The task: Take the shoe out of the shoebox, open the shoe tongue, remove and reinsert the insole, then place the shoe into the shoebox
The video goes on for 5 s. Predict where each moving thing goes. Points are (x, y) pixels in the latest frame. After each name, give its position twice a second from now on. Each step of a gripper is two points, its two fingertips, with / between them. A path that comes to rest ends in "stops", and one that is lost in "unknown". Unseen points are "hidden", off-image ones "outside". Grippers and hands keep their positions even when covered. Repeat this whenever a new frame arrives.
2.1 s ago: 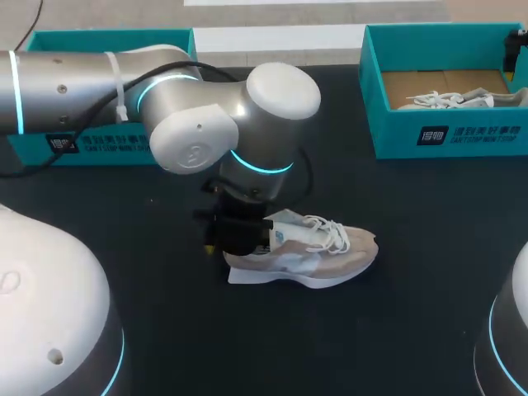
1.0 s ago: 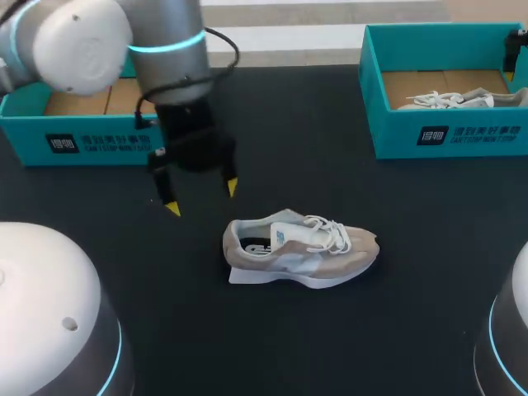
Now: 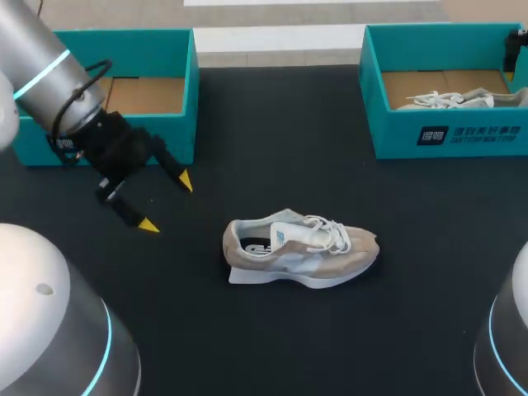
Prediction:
robot's left gripper: (187, 196)/(158, 232) (174, 204)/(160, 245) (169, 215)/(162, 257) (171, 224)/(167, 265) (196, 237)/(195, 278) (217, 240)/(217, 279) (220, 240)/(219, 280) (230, 237)/(230, 276) (232, 232)/(231, 270) (241, 235)/(239, 273) (245, 239)/(244, 277)

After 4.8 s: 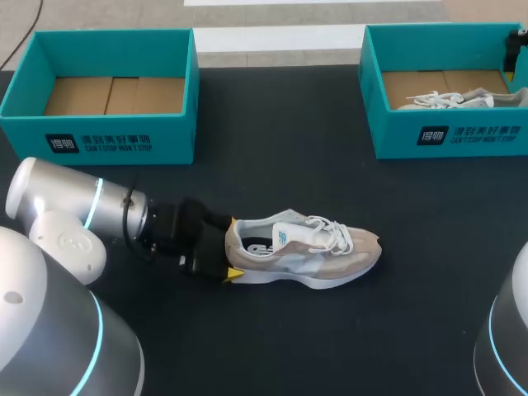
beige sneaker: (302, 251) (300, 250) (291, 248) (285, 248) stops
black insole with white logo: (305, 254) (303, 253) (295, 251) (289, 251) stops
robot's left gripper: (243, 237)/(242, 275) (246, 243)/(248, 277) (236, 242)/(239, 275) (230, 243)/(232, 275) stops
robot's right gripper: (511, 83)/outside (511, 83)/outside (511, 83)/outside (511, 83)/outside (486, 85)/outside (417, 108)/(461, 112) (403, 120)/(447, 122) (367, 138)/(412, 135) (311, 164)/(357, 164) (266, 217)/(315, 218) (259, 217)/(308, 216)

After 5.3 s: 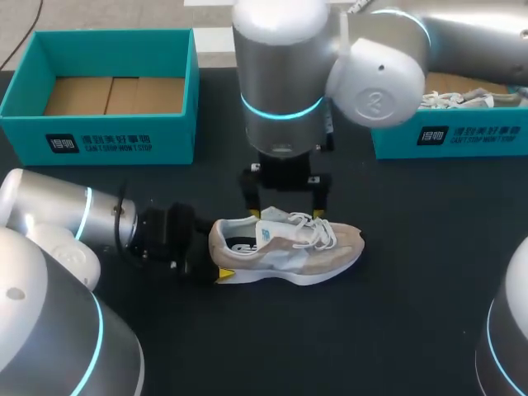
robot's right gripper: (260, 217)/(309, 218) (256, 229)/(303, 228) (251, 236)/(296, 232) (263, 246)/(305, 237) (282, 242)/(308, 234) (289, 233)/(290, 233) (325, 222)/(327, 222) (359, 227)/(360, 227) (355, 239)/(370, 238) (318, 221)/(363, 219) (287, 187)/(334, 174)

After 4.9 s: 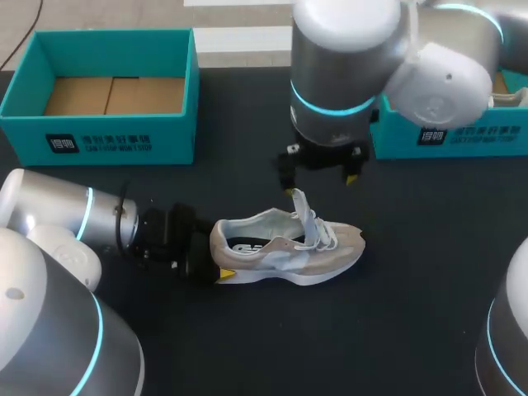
robot's right gripper: (294, 194)/(342, 184) (257, 189)/(298, 161) (251, 202)/(264, 179) (274, 224)/(274, 224) (266, 224)/(266, 224) (264, 227)/(264, 227) (272, 240)/(272, 240) (269, 248)/(269, 238) (266, 257)/(266, 241) (265, 255)/(265, 254) (266, 242)/(266, 241)

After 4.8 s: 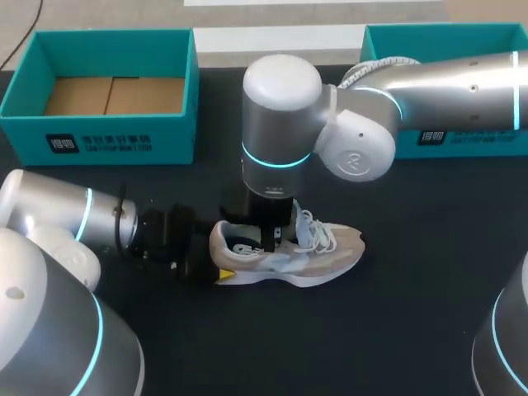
black insole with white logo: (289, 253) (286, 244) (279, 237) (271, 230) (266, 225) (266, 225) (266, 225) (266, 225) (266, 225) (266, 225) (258, 214)
robot's right gripper: (268, 252)/(268, 252) (271, 228)/(271, 228) (275, 212)/(275, 212) (252, 200)/(252, 200) (249, 207)/(250, 187) (263, 216)/(263, 178) (255, 209)/(259, 178) (249, 217)/(251, 195) (240, 209)/(239, 201) (233, 211)/(233, 205) (228, 207)/(228, 207)

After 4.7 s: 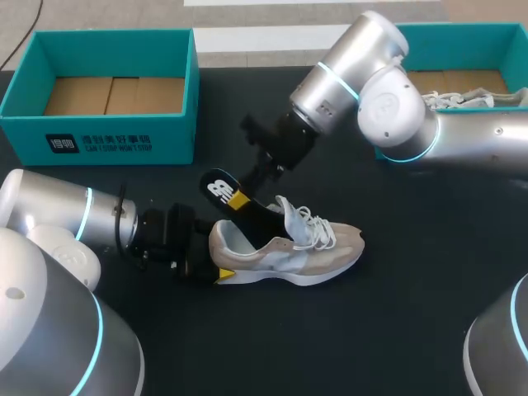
black insole with white logo: (266, 225) (253, 207) (240, 184) (227, 154) (223, 127) (234, 107) (257, 102) (282, 101) (305, 103) (307, 121) (306, 146)
robot's right gripper: (232, 210)/(231, 206) (221, 194)/(220, 193) (216, 172)/(216, 171) (200, 134)/(201, 134) (197, 110)/(197, 109) (209, 73)/(209, 73) (237, 69)/(238, 69) (263, 56)/(263, 56) (294, 54)/(294, 54) (292, 74)/(292, 74) (289, 95)/(289, 95)

